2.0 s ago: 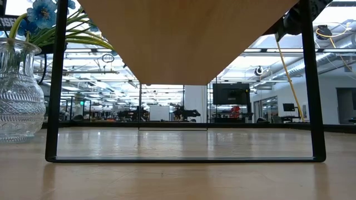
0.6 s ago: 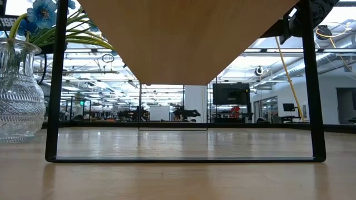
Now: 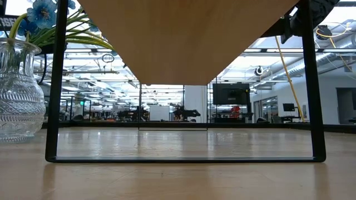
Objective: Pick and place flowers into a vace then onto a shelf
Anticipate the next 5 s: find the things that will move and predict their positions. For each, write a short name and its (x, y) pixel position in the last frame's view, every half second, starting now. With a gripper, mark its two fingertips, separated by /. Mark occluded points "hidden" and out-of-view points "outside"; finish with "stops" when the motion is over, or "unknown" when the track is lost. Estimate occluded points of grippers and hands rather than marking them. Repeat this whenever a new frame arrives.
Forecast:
robot's right gripper: (191, 34)/(195, 45) (190, 34)/(195, 43) (190, 34)/(197, 42) (192, 32)/(198, 40) (196, 29)/(202, 38) (200, 37)/(207, 44) (205, 42)/(211, 49) (212, 61)/(217, 67) (222, 72)/(226, 80) (226, 73)/(229, 81) (226, 71)/(229, 81)

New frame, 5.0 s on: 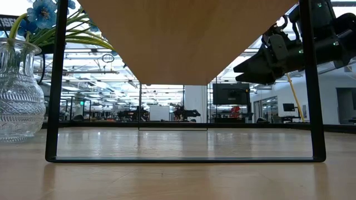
clear patterned glass vase: (10, 91) (10, 91) (10, 91) (10, 91) (10, 91) (10, 91) (14, 91) (17, 91) (31, 92) (48, 94) (58, 95)
blue flowers with green stems: (49, 37) (49, 37) (47, 36) (40, 33) (42, 34) (41, 33) (42, 33) (44, 34) (56, 36) (68, 40) (75, 43)
robot's left gripper: outside outside (61, 24)/(54, 3) (42, 27)/(22, 1) (16, 23)/outside outside (12, 80)/(3, 73) (26, 76)/(1, 52) (35, 90)/(13, 67) (53, 96)/(39, 79) (60, 88)/(50, 71)

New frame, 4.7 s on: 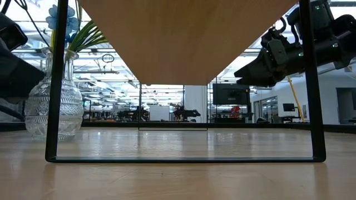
clear patterned glass vase: (55, 94) (61, 95) (66, 96) (71, 96) (73, 94) (80, 96) (84, 96) (91, 97) (95, 97) (99, 97) (99, 95)
blue flowers with green stems: (72, 42) (77, 44) (81, 46) (84, 48) (88, 47) (93, 51) (95, 50) (100, 55) (104, 57) (107, 60) (107, 57)
robot's left gripper: (57, 91)/(45, 75) (64, 82)/(55, 66) (70, 85)/(63, 70) (72, 78)/(64, 59) (70, 82)/(51, 56) (79, 81)/(73, 59) (86, 81)/(79, 62) (95, 83)/(89, 66) (103, 82)/(97, 66) (104, 81)/(100, 70) (105, 80)/(97, 65)

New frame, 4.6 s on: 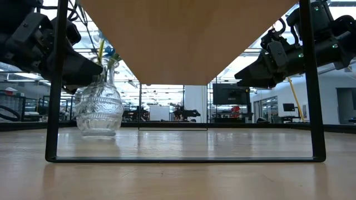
clear patterned glass vase: (100, 97) (98, 94) (97, 91) (94, 81) (87, 44) (86, 22) hidden hidden hidden hidden hidden
blue flowers with green stems: (108, 60) (107, 56) (105, 52) (101, 41) (90, 16) hidden hidden hidden hidden hidden hidden
robot's left gripper: (104, 79)/(100, 70) (105, 80)/(96, 65) (103, 75)/(97, 68) (101, 59)/(93, 48) (86, 20)/(74, 5) outside outside outside outside outside outside

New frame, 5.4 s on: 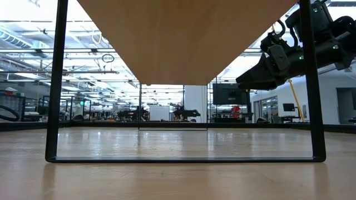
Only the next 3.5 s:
robot's left gripper: outside outside (102, 10)/outside (76, 34)/(47, 1) (67, 61)/(45, 36) (65, 64)/(39, 38) stops
robot's right gripper: (228, 82)/(231, 89) (228, 82)/(231, 89) (232, 79)/(232, 81) (252, 60)/(252, 60) (266, 54)/(266, 54) (265, 67)/(265, 67) stops

